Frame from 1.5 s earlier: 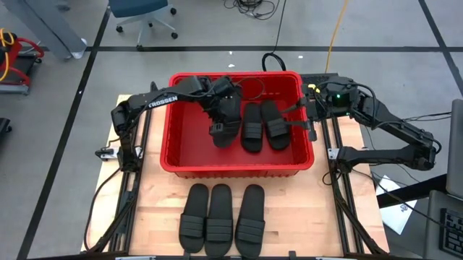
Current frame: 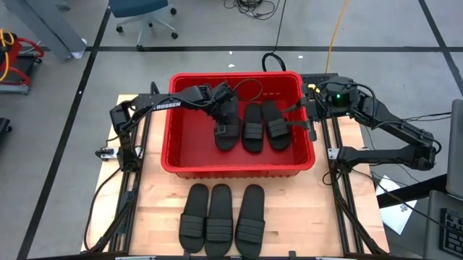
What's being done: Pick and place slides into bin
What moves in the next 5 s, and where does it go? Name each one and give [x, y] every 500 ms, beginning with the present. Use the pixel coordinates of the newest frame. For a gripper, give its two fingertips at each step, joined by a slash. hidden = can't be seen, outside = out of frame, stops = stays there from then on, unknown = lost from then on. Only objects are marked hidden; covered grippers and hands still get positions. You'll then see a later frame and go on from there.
robot's left gripper: [230, 120]/[230, 123] [230, 117]/[231, 124] [222, 102]/[225, 110] [225, 106]/[228, 112] [225, 111]/[228, 117] [229, 109]/[232, 115] [217, 102]/[219, 111] [212, 115]/[214, 124] [214, 123]/[215, 132] [219, 137]/[218, 146] [220, 165]/[218, 174]
robot's right gripper: [283, 121]/[282, 112] [283, 121]/[282, 112] [283, 121]/[282, 111] [283, 121]/[282, 111] [283, 121]/[282, 111] [283, 121]/[282, 112] [285, 133]/[283, 125] [287, 175]/[283, 168] [285, 192]/[281, 185] stops

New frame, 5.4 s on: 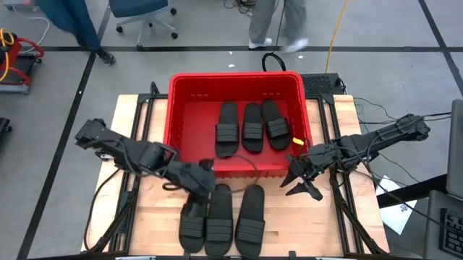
robot's left gripper: [219, 193]/[215, 204] [230, 209]/[227, 219] [243, 215]/[242, 225] [244, 212]/[243, 221] [243, 213]/[242, 222] [244, 219]/[242, 227] [243, 220]/[242, 228] [242, 224]/[242, 225] [247, 223]/[246, 227] [248, 228]/[247, 234] [247, 232]/[247, 233]
robot's right gripper: [286, 195]/[282, 187] [288, 197]/[283, 190] [294, 206]/[288, 199] stops

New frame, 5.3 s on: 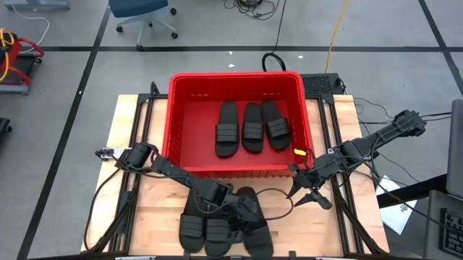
black slide sandal: [254, 222] [256, 220] [240, 199] [224, 179] [211, 157] [202, 133] [193, 109] [194, 110] [197, 118] [201, 126] [203, 126]
robot's left gripper: [251, 235]/[251, 235] [252, 233]/[252, 233] [241, 220]/[241, 220] [220, 195]/[220, 195] [209, 169]/[209, 169] [197, 138]/[197, 138] [192, 120]/[192, 120] [194, 116]/[194, 116] [195, 124]/[195, 124] [198, 129]/[198, 129] [200, 127]/[200, 127]
robot's right gripper: [294, 206]/[288, 199] [294, 206]/[288, 199] [294, 206]/[288, 199] [294, 206]/[288, 199] [294, 206]/[288, 199] [289, 200]/[284, 193] [276, 179]/[274, 169] [277, 133]/[280, 125] [285, 113]/[289, 106] stops

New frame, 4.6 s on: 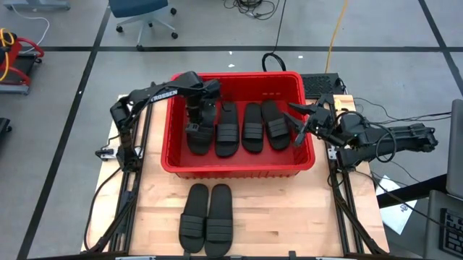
black slide sandal: [202, 127] [204, 126] [210, 125] [210, 124] [211, 124] [212, 125] [209, 133] [207, 140] stops
robot's left gripper: [198, 130]/[198, 130] [201, 126]/[201, 126] [210, 125]/[210, 125] [207, 125]/[207, 125] [209, 126]/[209, 126] [209, 126]/[208, 128] [206, 131]/[206, 135] [203, 125]/[202, 130] [196, 122]/[196, 127] [204, 122]/[204, 127] [207, 124]/[207, 129]

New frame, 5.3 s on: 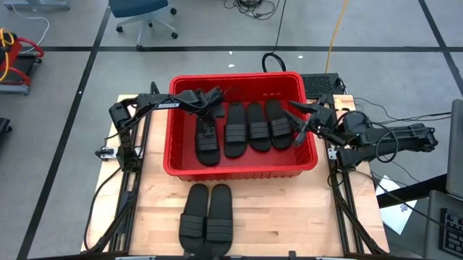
black slide sandal: [207, 138] [207, 137] [207, 137] [207, 137] [208, 139] [208, 139] [211, 134] [213, 131] stops
robot's left gripper: [214, 119]/[215, 124] [212, 117]/[212, 121] [203, 130]/[203, 134] [204, 133]/[204, 137] [205, 137]/[204, 140] [205, 138]/[205, 139] [209, 131]/[209, 131] [212, 125]/[212, 126] [210, 120]/[210, 124] [208, 114]/[208, 120] [204, 116]/[205, 122]

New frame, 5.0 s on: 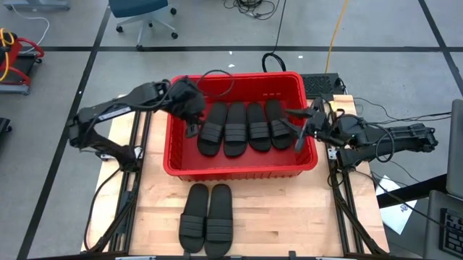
robot's left gripper: [204, 116]/[205, 122] [202, 142]/[203, 148] [197, 167]/[197, 174] [191, 183]/[190, 191] [188, 189]/[186, 196] stops
robot's right gripper: [282, 116]/[286, 108] [277, 137]/[278, 128] [270, 167]/[267, 158] [267, 214]/[263, 207] [275, 241]/[272, 233] [254, 225]/[254, 218] [239, 216]/[238, 209] [235, 216]/[234, 209] [232, 224]/[231, 216] [230, 220]/[229, 212] [229, 224]/[228, 217]

